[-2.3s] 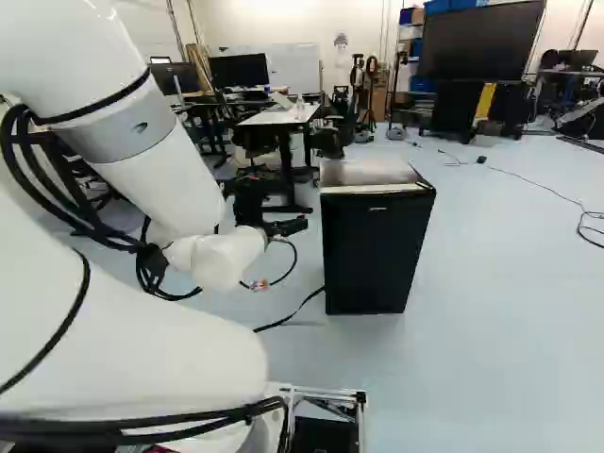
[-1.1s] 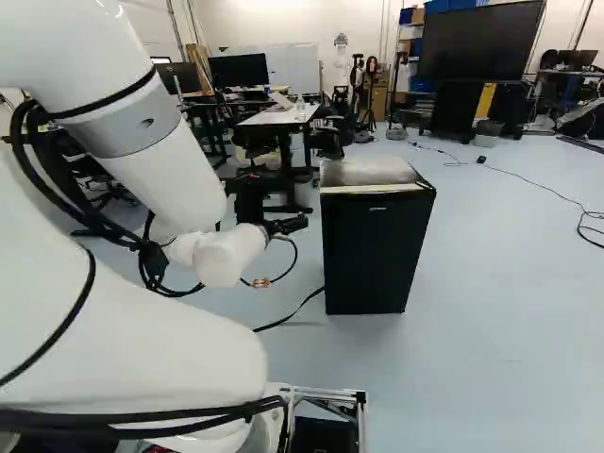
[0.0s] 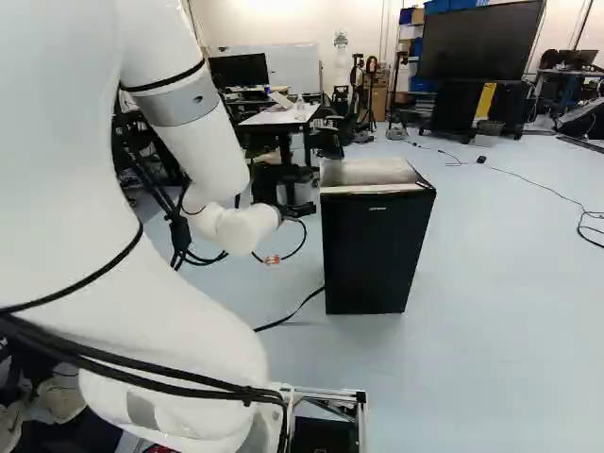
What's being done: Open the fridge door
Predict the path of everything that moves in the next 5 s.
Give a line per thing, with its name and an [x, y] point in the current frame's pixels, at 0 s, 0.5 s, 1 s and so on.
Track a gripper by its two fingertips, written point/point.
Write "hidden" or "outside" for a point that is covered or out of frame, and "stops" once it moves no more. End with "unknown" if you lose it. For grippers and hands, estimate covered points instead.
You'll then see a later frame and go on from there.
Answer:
robot's right gripper: [272, 203]/[310, 204] [273, 198]/[311, 199] [274, 193]/[310, 198] [279, 190]/[312, 199] [283, 188]/[313, 202] [289, 188]/[314, 207] [299, 191]/[318, 215] [304, 193]/[319, 219] [303, 195]/[320, 216] stops

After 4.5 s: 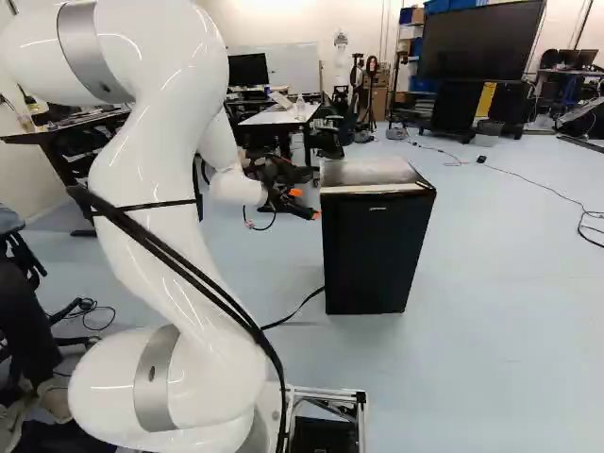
black mini fridge door: [373, 252] [373, 252] [373, 252] [373, 252] [373, 252] [373, 252] [374, 254] [376, 260] [377, 266] [383, 273] [388, 277]
robot's right gripper: [302, 196]/[321, 215] [305, 195]/[324, 215] [309, 195]/[327, 215] [312, 195]/[331, 215] [316, 194]/[334, 215] [319, 194]/[337, 215] [322, 195]/[339, 217] [327, 207]/[339, 233] [334, 229]/[336, 260] [339, 243]/[334, 278] [346, 242]/[341, 277]

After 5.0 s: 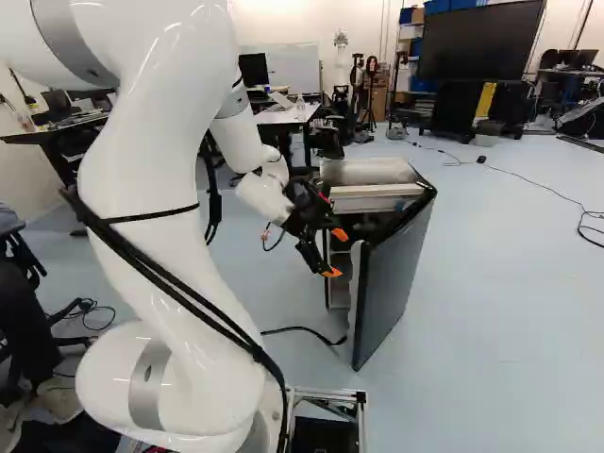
black mini fridge door: [388, 277] [390, 278] [391, 279] [397, 283] [410, 287] [424, 289] [434, 291] stops
robot's right gripper: [346, 242]/[341, 277] [359, 237]/[355, 272] [375, 236]/[370, 272] [395, 241]/[387, 277] [417, 246]/[406, 284] [441, 252]/[425, 290] [458, 256]/[440, 295] [445, 252]/[434, 293] [427, 246]/[427, 287] [406, 239]/[416, 279] [397, 237]/[411, 275]

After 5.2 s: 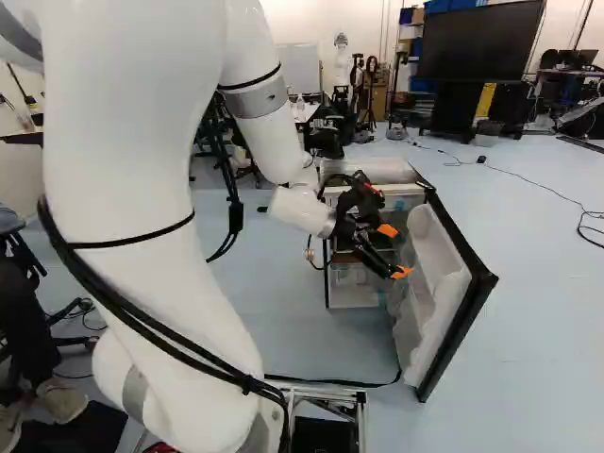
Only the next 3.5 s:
robot's right gripper: [397, 236]/[411, 275] [392, 232]/[409, 268] [380, 223]/[403, 257] [361, 213]/[389, 241] [332, 206]/[366, 226] [303, 206]/[341, 218] [281, 209]/[321, 216] [266, 214]/[308, 216]

